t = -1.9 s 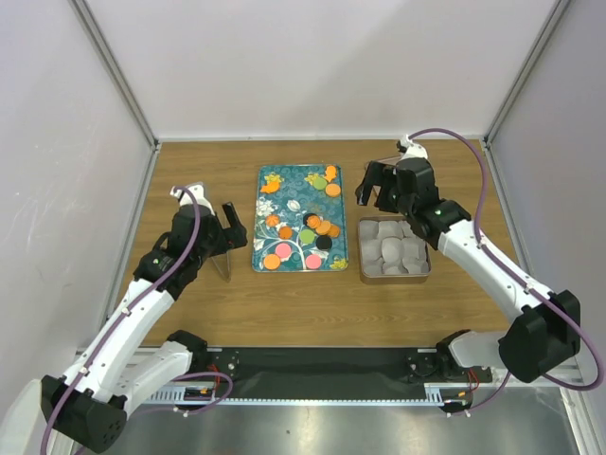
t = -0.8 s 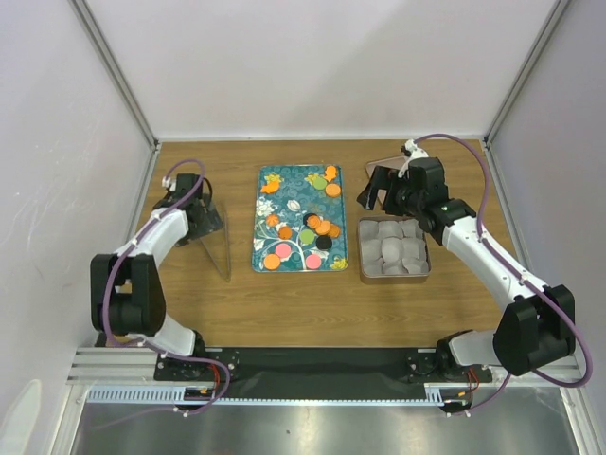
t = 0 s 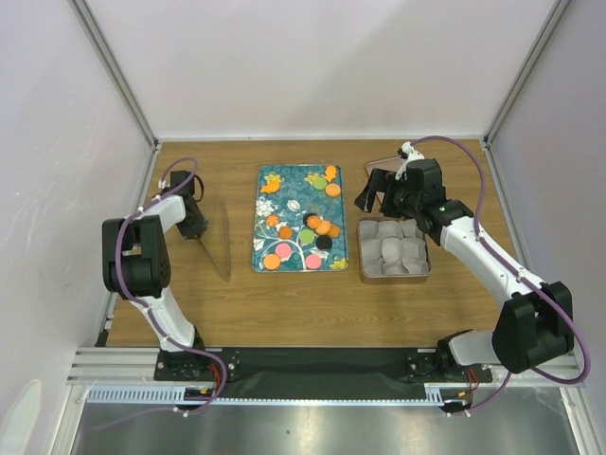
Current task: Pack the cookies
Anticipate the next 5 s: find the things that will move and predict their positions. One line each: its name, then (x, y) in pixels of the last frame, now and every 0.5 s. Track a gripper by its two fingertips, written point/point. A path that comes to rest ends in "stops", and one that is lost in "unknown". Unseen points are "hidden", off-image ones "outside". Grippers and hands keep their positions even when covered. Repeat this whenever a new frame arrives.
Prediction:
metal tongs: (217, 241) (216, 210) (270, 173) (291, 161) (298, 161) (299, 164) (297, 161) (296, 162) (295, 163) (301, 161) (319, 153)
robot's left gripper: (195, 237)/(199, 234) (199, 204)/(199, 204) (272, 155)/(272, 155) (296, 140)/(296, 140) (303, 142)/(303, 142) (302, 144)/(302, 144) (298, 141)/(298, 141) (296, 141)/(296, 141) (297, 141)/(295, 140) (295, 145)/(294, 140) (267, 152)/(270, 143)
robot's right gripper: (356, 202)/(383, 206) (349, 206)/(372, 208) (306, 203)/(317, 197) (293, 200)/(301, 190) (291, 192)/(297, 182) (288, 192)/(293, 183) (288, 193)/(292, 186) (288, 195)/(292, 189) (290, 195)/(294, 191) (296, 194)/(302, 190) (311, 186)/(320, 183)

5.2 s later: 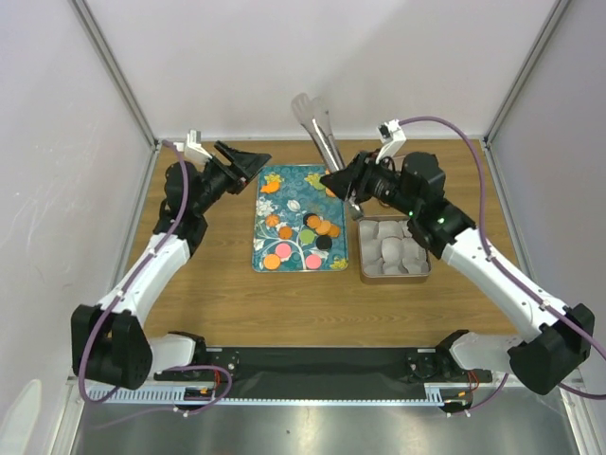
metal tongs: (327, 150) (335, 182) (332, 224) (330, 233) (330, 234) (330, 235) (329, 234) (349, 224) (379, 226) (386, 243) (385, 246)
round orange cookie: (313, 222) (313, 222) (313, 222) (313, 222) (313, 221) (313, 220) (315, 219) (333, 202) (362, 197) (372, 219) (372, 226)
robot's left gripper: (259, 166)/(268, 155) (219, 190)/(242, 185) (218, 233)/(243, 231) (222, 241)/(246, 240) (221, 241)/(246, 240) (221, 242)/(246, 241) (221, 242)/(246, 241) (221, 242)/(246, 241) (223, 243)/(248, 242) stops
robot's right gripper: (321, 179)/(332, 177) (330, 210)/(343, 207) (331, 242)/(342, 238) (335, 249)/(345, 244) (333, 253)/(345, 248) (335, 255)/(346, 249) (337, 253)/(345, 248) (345, 239)/(354, 235) (391, 250)/(401, 248) (389, 264)/(399, 262) (384, 264)/(394, 262)

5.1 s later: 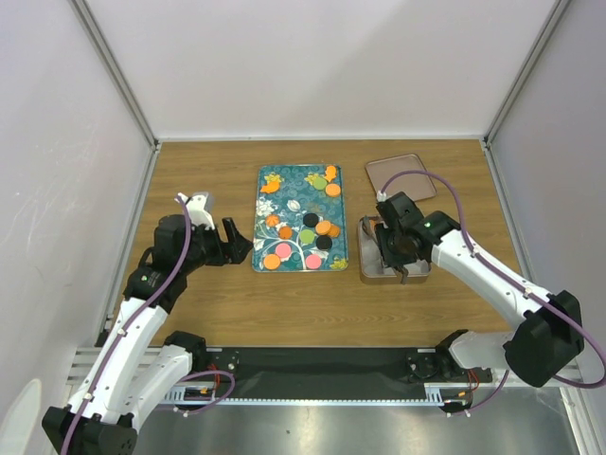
metal tongs: (384, 246) (384, 239) (378, 230) (332, 225) (326, 230) (324, 230) (321, 222) (340, 201) (395, 242) (400, 247) (398, 247)
robot's right gripper: (384, 264)/(393, 262) (381, 264)/(396, 262) (373, 244)/(387, 241) (334, 248)/(346, 243) (327, 247)/(339, 242) (327, 249)/(340, 243) (328, 247)/(337, 242) (342, 225)/(352, 221) (391, 262)/(403, 261) stops

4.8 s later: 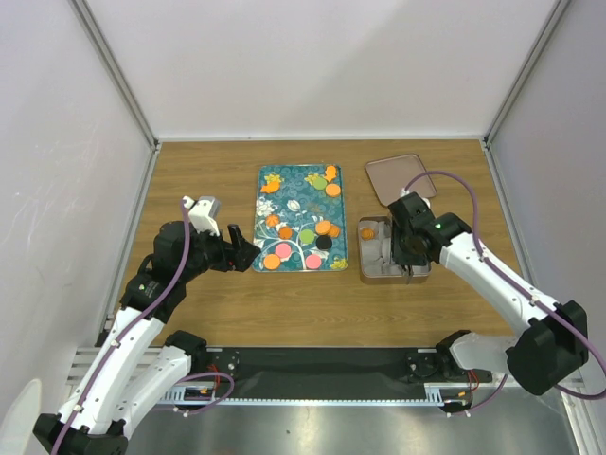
metal tongs: (399, 247) (398, 247) (389, 243) (344, 227) (329, 240) (323, 249) (321, 253) (319, 250) (320, 251) (321, 246) (329, 235)
robot's right gripper: (395, 261)/(406, 262) (391, 261)/(405, 262) (386, 257)/(400, 257) (334, 255)/(348, 250) (325, 265)/(338, 260) (324, 271)/(337, 265) (324, 273)/(337, 267) (321, 268)/(333, 262) (323, 269)/(334, 263) (325, 266)/(335, 261) (330, 253)/(340, 249)

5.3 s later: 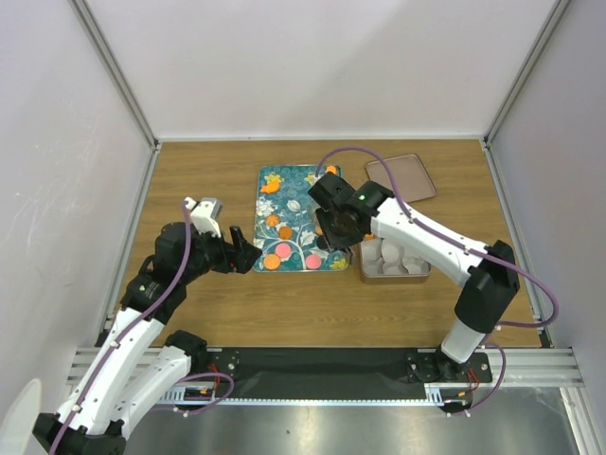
metal tongs: (334, 229) (389, 233) (408, 240) (418, 244) (414, 246) (408, 243) (376, 241) (334, 243) stops
robot's left gripper: (235, 247)/(260, 250) (238, 249)/(263, 252) (243, 252)/(268, 256) (245, 252)/(269, 257) (246, 253)/(270, 258) (247, 253)/(271, 259) (243, 252)/(269, 256) stops
robot's right gripper: (333, 249)/(343, 246) (381, 245)/(392, 245) (409, 261)/(421, 263) (409, 257)/(421, 259) (407, 257)/(420, 259) (406, 256)/(421, 259) (365, 252)/(379, 251) (331, 263)/(344, 258) (332, 257)/(345, 251) stops

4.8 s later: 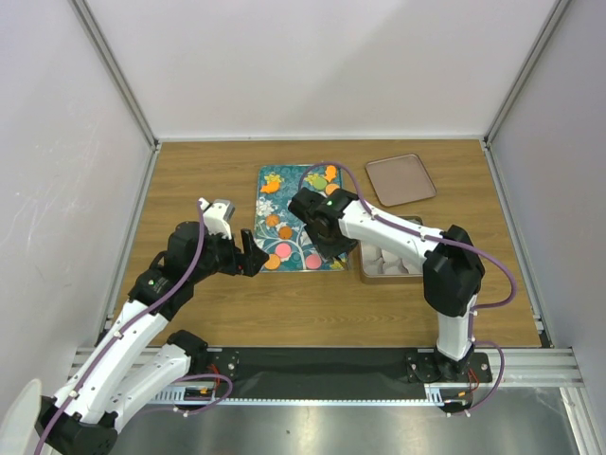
metal tongs: (331, 243) (332, 240) (341, 230) (372, 247) (385, 263) (383, 267) (382, 269) (380, 259) (343, 244) (337, 257) (337, 260)
round orange cookie: hidden hidden hidden (373, 225) (372, 236) (372, 244) (371, 249) (369, 252) hidden hidden hidden
robot's right gripper: (333, 260)/(347, 252) (335, 257)/(345, 251) (339, 243)/(349, 239) (370, 254)/(383, 252) (386, 282)/(398, 281) (379, 281)/(392, 280) (378, 282)/(393, 282) (384, 273)/(399, 273) (341, 262)/(355, 258) (338, 275)/(352, 271) (336, 277)/(351, 273)

